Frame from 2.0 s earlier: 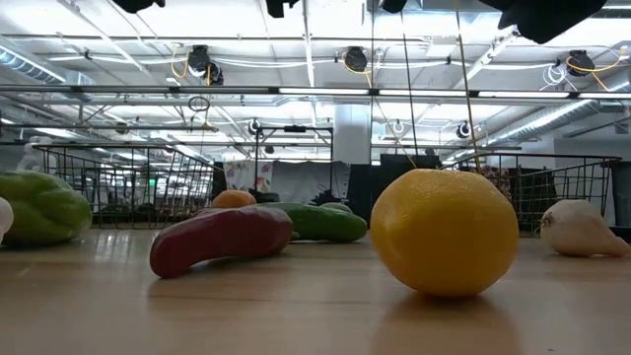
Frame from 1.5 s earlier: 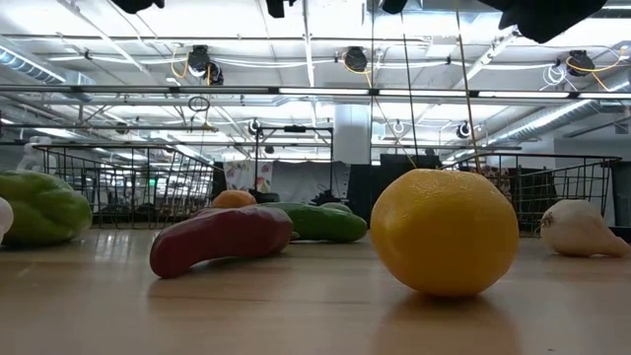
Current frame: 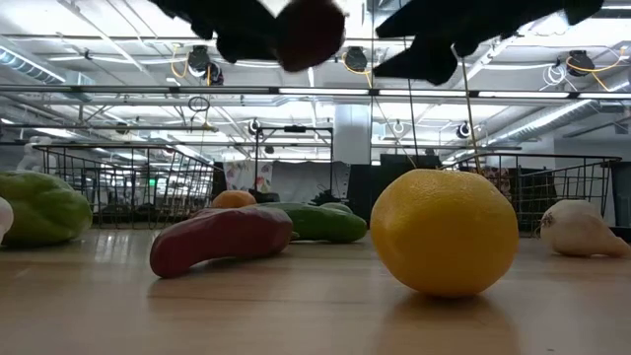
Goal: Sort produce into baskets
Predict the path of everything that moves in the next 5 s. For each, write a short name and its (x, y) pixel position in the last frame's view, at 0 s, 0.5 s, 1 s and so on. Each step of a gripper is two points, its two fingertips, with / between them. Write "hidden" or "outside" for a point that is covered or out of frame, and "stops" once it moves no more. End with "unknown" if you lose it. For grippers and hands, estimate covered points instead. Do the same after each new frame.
dark red apple: (309, 34) (298, 53) (294, 59) (293, 58) (322, 57) (371, 55) (420, 53) (456, 76) (482, 141) (487, 166) (489, 173)
robot's left gripper: (290, 58)/(284, 37) (280, 77)/(269, 57) (278, 81)/(266, 61) (278, 81)/(266, 62) (278, 82)/(265, 62) (280, 85)/(267, 58) (268, 44)/(257, 11) (266, 43)/(254, 9) (266, 43)/(254, 10) (263, 47)/(249, 14) (257, 48)/(239, 15)
robot's right gripper: (374, 37)/(371, 74) (316, 40)/(323, 71) (292, 43)/(303, 74) (287, 43)/(297, 69) (288, 45)/(296, 68) (299, 53)/(305, 74) (409, 52)/(410, 53) (448, 83)/(455, 75) (478, 144)/(479, 139) (481, 168)/(483, 162) (486, 179)/(491, 173)

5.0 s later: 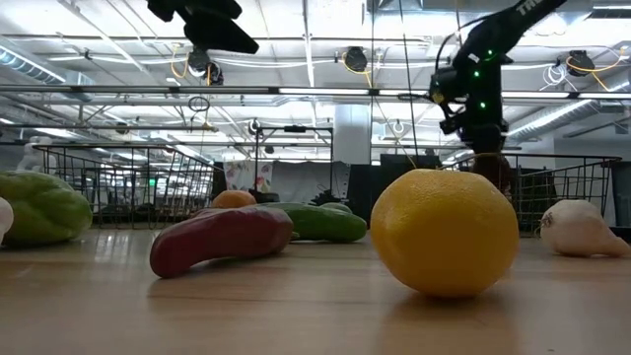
dark red apple: (489, 173) (487, 183) (486, 186) (485, 187) hidden hidden hidden hidden hidden hidden hidden
robot's right gripper: (486, 179)/(491, 173) (487, 195)/(494, 185) (482, 194)/(491, 184) (485, 195)/(492, 185) (486, 201)/(492, 191) (485, 209)/(491, 198) (484, 209)/(491, 196) (479, 180)/(488, 167) (494, 167)/(501, 159) (498, 191)/(500, 187) (496, 196)/(498, 194)

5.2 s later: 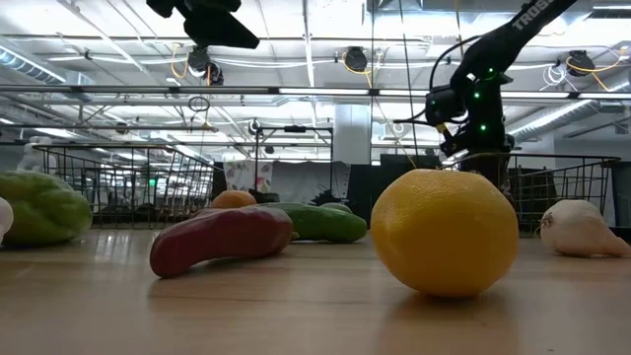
green cucumber: (298, 222) (298, 222) (298, 222) (298, 222) (298, 222) (298, 222) (298, 222) (298, 222) (298, 222) (298, 222) (298, 202)
robot's left gripper: (258, 43)/(238, 8) (257, 44)/(237, 9) (257, 44)/(237, 9) (257, 44)/(237, 9) (257, 44)/(237, 9) (257, 44)/(237, 9) (263, 35)/outside (248, 98)/(245, 76) (275, 176)/(279, 175) (277, 216)/(275, 230) (279, 217)/(276, 227)
robot's right gripper: (493, 196)/(494, 194) (489, 194)/(490, 192) (497, 197)/(498, 195) (496, 200)/(497, 198) (491, 199)/(492, 197) (479, 153)/(481, 152) (451, 72)/(452, 76) (405, 78)/(403, 86) (397, 86)/(394, 91) (398, 85)/(395, 92) (404, 82)/(399, 90)

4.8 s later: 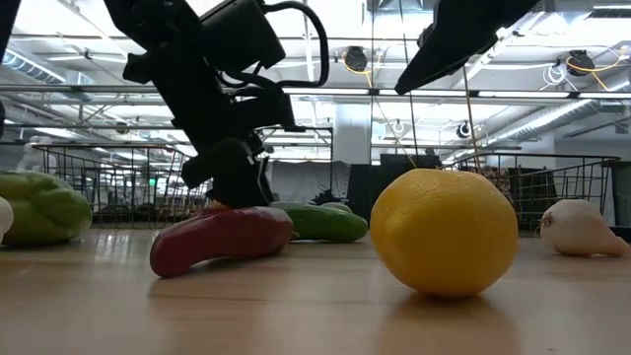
green cucumber: (298, 222) (299, 172) (240, 78) (209, 125) (178, 172) (153, 210) (149, 212) stops
robot's left gripper: (278, 218)/(275, 230) (286, 172)/(283, 177) (229, 77)/(231, 79) (168, 86)/(181, 94) (169, 139)/(184, 144) (182, 133)/(202, 137) (245, 112)/(260, 108) (260, 153)/(281, 149) (250, 162)/(285, 160) (237, 181)/(273, 190) (219, 190)/(254, 204)
robot's right gripper: (401, 84)/(397, 92) (408, 82)/(402, 89) (409, 83)/(403, 90) (409, 82)/(402, 90) (409, 82)/(402, 90) (405, 81)/(399, 88) (386, 103)/(382, 107) (395, 100)/(390, 104) (392, 101)/(387, 104) (392, 101)/(387, 104) (384, 92)/(380, 97)

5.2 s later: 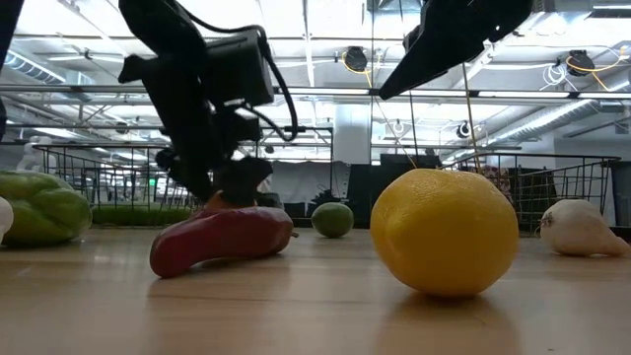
orange sweet potato: (231, 210) (240, 209) (259, 115) (185, 102) (150, 130) (140, 186) (136, 208) stops
red chili pepper: (221, 238) (221, 238) (221, 238) (221, 238) (221, 238) (221, 238) (221, 238) (221, 238) (220, 237) (217, 236) (214, 223)
robot's left gripper: (216, 205)/(250, 221) (224, 212)/(248, 224) (244, 116)/(261, 124) (155, 73)/(168, 79) (135, 128)/(141, 138) (134, 128)/(144, 142) (141, 78)/(156, 69) (111, 87)/(107, 62) (54, 108)/(27, 89) (28, 136)/(7, 130) (84, 125)/(83, 126)
robot's right gripper: (384, 92)/(380, 97) (384, 91)/(380, 97) (386, 92)/(381, 98) (387, 91)/(382, 98) (388, 88)/(383, 96) (389, 88)/(383, 96) (373, 80)/(365, 90) (252, 154)/(229, 153) (276, 229)/(242, 206) (272, 241)/(237, 214) (259, 246)/(240, 229)

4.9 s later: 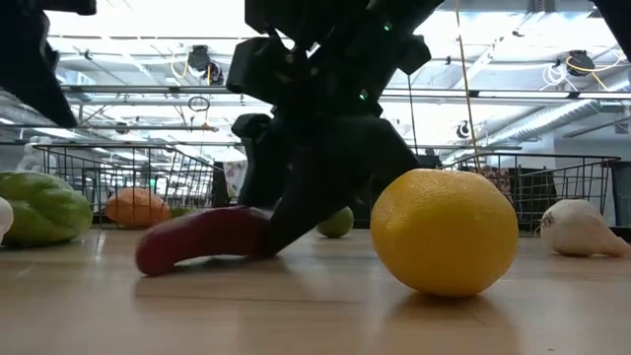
red chili pepper: (209, 236) (235, 173) (253, 134) (255, 130) (253, 129) (252, 127) (251, 126) (245, 84) (227, 67) (190, 105) (153, 143)
robot's left gripper: (75, 128)/(71, 128) (144, 92)/(140, 82) (196, 75)/(193, 70) (226, 110)/(222, 131) (231, 119)/(228, 132) (230, 121)/(228, 130) (230, 119)/(228, 129) (222, 97)/(221, 110) (217, 22)/(219, 33) (163, 73)/(169, 80) (146, 129)/(151, 137)
robot's right gripper: (261, 247)/(238, 228) (272, 187)/(261, 184) (300, 144)/(300, 145) (299, 145)/(300, 145) (296, 144)/(298, 145) (290, 141)/(294, 142) (286, 139)/(294, 141) (339, 104)/(344, 109) (413, 43)/(419, 41) (419, 40)/(422, 36) (411, 37)/(415, 34)

